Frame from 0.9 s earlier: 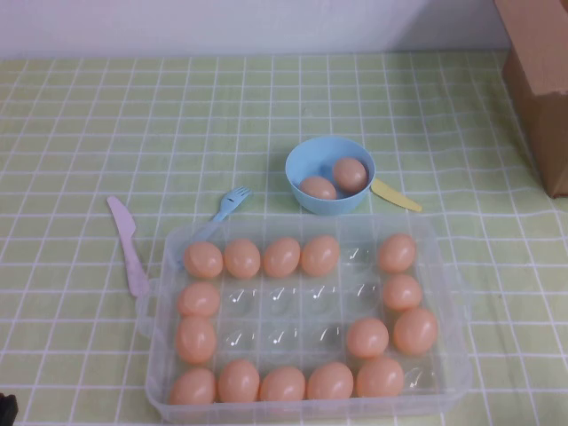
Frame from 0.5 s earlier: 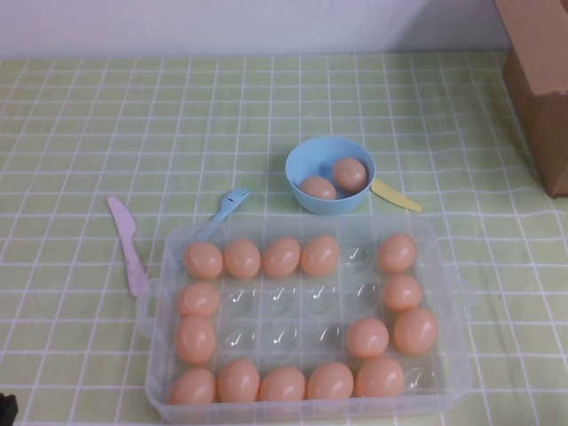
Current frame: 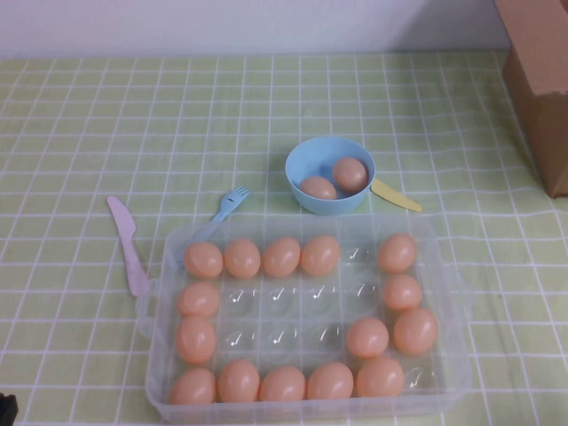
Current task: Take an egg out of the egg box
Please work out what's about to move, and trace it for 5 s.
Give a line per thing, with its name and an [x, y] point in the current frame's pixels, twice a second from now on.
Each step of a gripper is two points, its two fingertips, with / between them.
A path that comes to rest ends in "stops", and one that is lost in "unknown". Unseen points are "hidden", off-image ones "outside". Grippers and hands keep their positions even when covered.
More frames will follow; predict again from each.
clear plastic egg box: [306, 318] [306, 318] [306, 318] [306, 318] [306, 318] [306, 318] [306, 318] [306, 318] [307, 304] [307, 297] [307, 296]
robot's left gripper: [6, 406]/[6, 406] [15, 391]/[15, 391] outside [27, 318]/[27, 318] [134, 288]/[134, 288] [209, 246]/[217, 251] [195, 247]/[235, 266] [189, 249]/[228, 268] [192, 252]/[230, 271] [201, 259]/[225, 271] [211, 189]/[236, 204]

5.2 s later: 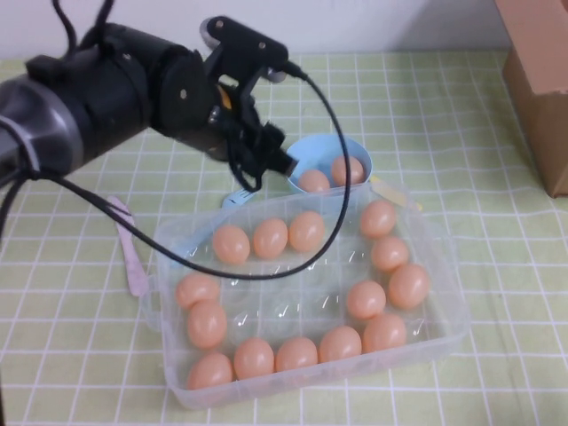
robot's left gripper: [243, 146]/[269, 160] [294, 126]/[319, 132] [293, 146]/[327, 154] [299, 100]/[324, 109] [176, 110]/[176, 110] [39, 179]/[39, 179] outside outside outside outside outside

